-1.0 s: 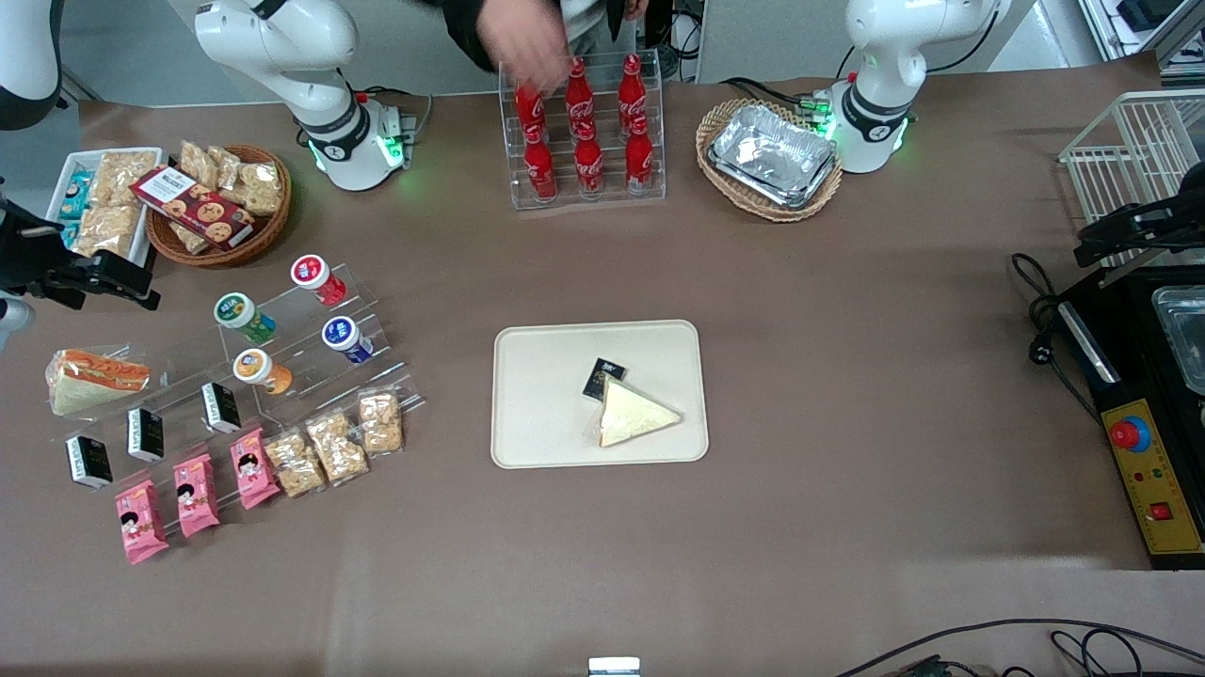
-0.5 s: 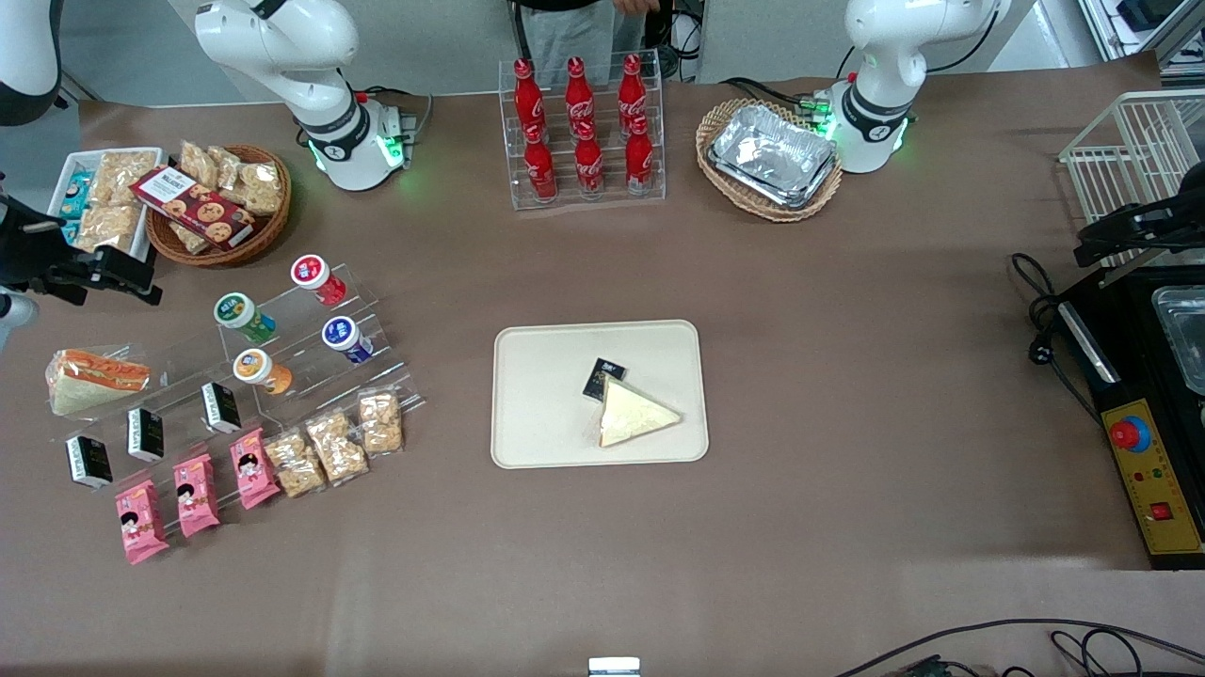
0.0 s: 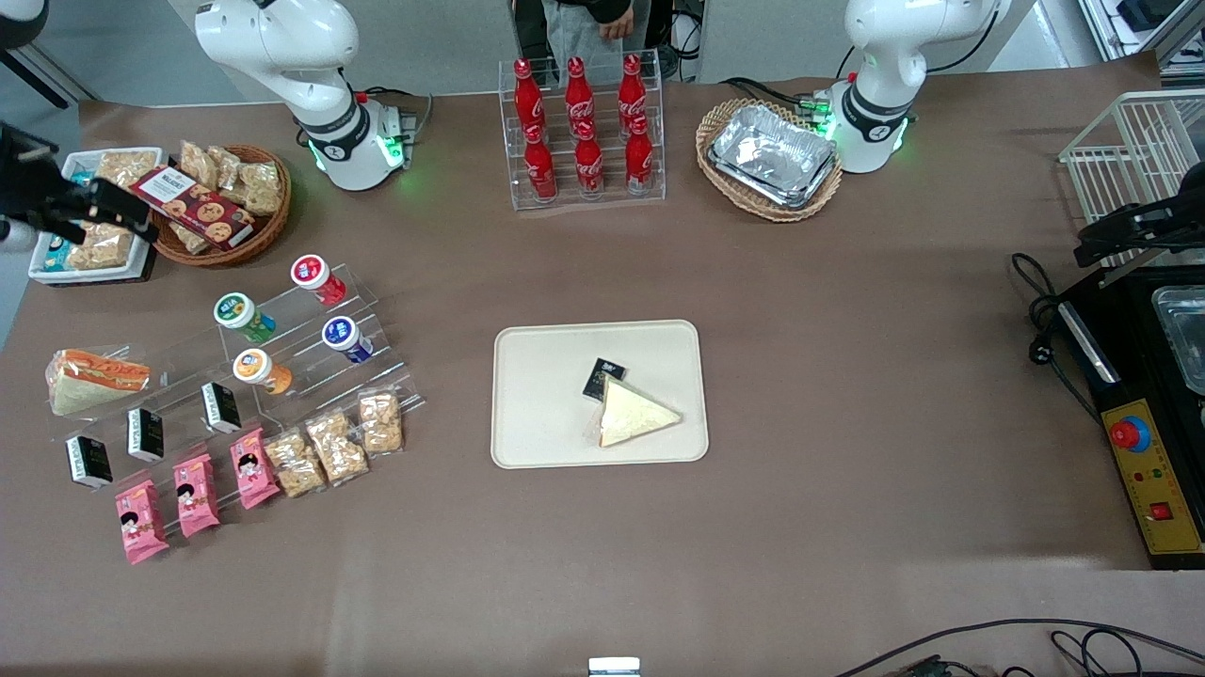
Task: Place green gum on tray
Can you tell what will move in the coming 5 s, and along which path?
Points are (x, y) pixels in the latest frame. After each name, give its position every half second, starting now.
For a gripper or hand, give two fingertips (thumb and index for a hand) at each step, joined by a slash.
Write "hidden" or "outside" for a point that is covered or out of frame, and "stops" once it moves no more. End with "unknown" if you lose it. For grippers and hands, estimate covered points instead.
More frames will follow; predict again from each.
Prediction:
green gum bottle: (243, 316) (243, 316) (243, 316) (243, 316) (243, 316) (243, 316) (243, 316) (241, 287) (240, 256) (360, 255) (457, 283)
hand on the left: (629, 24)/(619, 38) (613, 42)/(602, 53) (607, 43)/(595, 53) (599, 47)/(589, 58) outside (489, 75)/(484, 87) (506, 61)/(500, 70) (502, 65)/(498, 75) (497, 70)/(495, 81) (495, 75)/(492, 86) outside
hand on the right: outside outside outside outside outside (640, 26)/(648, 41) (671, 23)/(676, 36) outside outside (665, 19)/(668, 30) outside
gripper: (90, 240)/(156, 238) (106, 228)/(169, 225) (159, 275)/(216, 274) (201, 307)/(253, 306) (207, 312)/(259, 311) (210, 313)/(260, 313) (226, 317)/(257, 316) (210, 316)/(243, 314) (153, 247)/(194, 243) (343, 231)/(382, 231) (464, 291)/(497, 292)

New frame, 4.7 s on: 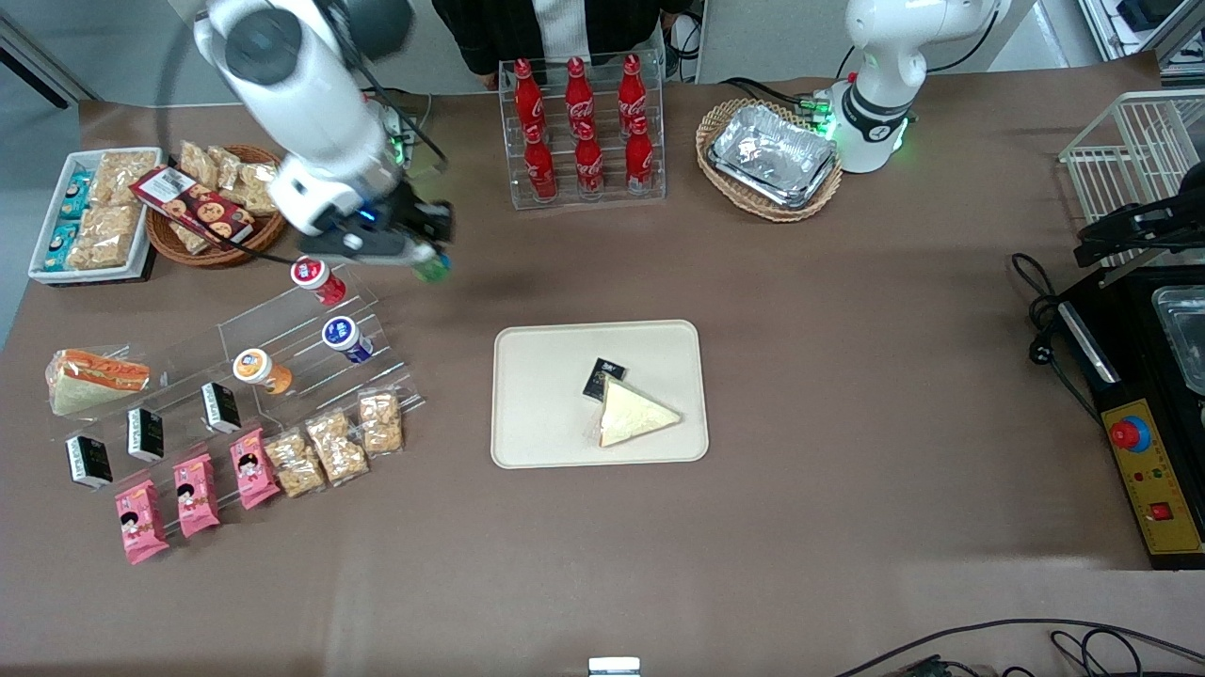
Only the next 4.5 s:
green gum bottle: (427, 261) (472, 294) (516, 327) (530, 338) stops
gripper: (399, 247)/(437, 248) (482, 302)/(514, 303) (512, 328)/(541, 331) (516, 333)/(544, 337) (507, 334)/(547, 339) (495, 345)/(542, 352) (402, 323)/(457, 340) (190, 292)/(255, 303) (61, 297)/(128, 299) unknown

